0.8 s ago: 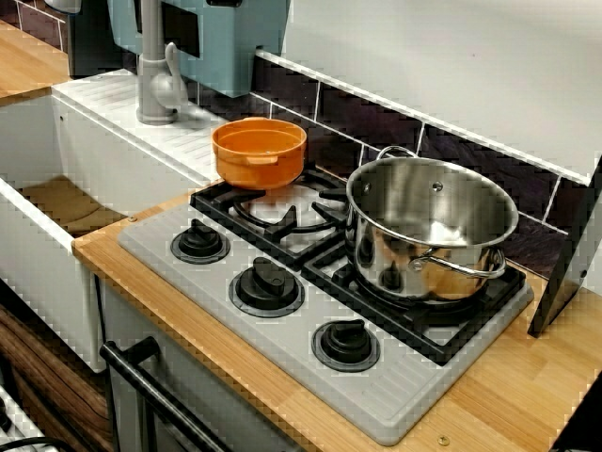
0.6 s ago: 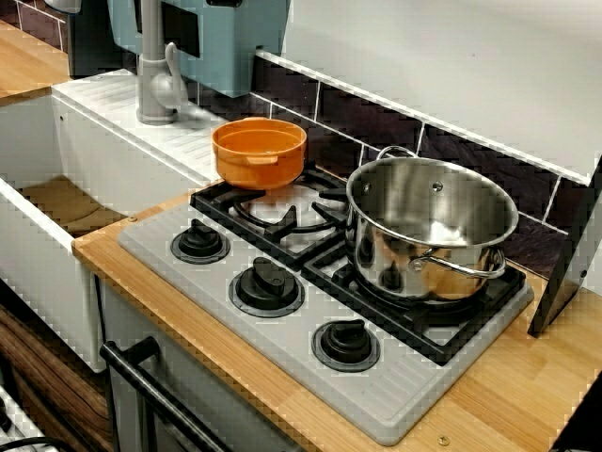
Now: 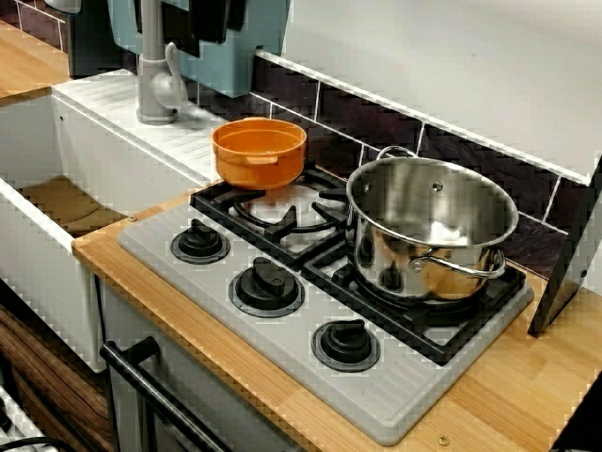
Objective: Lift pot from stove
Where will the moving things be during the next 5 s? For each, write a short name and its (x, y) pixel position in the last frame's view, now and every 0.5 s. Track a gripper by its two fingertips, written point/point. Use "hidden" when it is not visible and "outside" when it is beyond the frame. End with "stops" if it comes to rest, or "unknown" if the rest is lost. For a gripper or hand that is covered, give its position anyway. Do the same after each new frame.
small orange pot: (260, 153) (260, 153) (260, 153) (260, 153) (257, 153) (233, 153) (220, 150) (219, 108) (223, 69) (232, 37) (242, 18)
black robot gripper: (210, 40)/(235, 28) (199, 74)/(239, 61) (199, 106)/(240, 94) (195, 126)/(235, 113) (191, 159)/(231, 138) (187, 191)/(213, 168) (193, 175)/(206, 162) (189, 132)/(202, 119) (188, 93)/(202, 81) (193, 60)/(208, 48) (201, 42)/(216, 30)

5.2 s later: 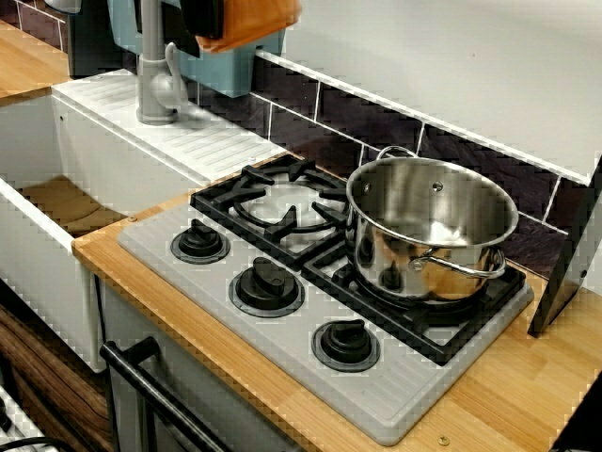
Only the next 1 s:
small orange pot: (246, 12) (254, 0) (260, 0)
black robot gripper: (205, 37)/(220, 24) (212, 15)/(227, 3) outside

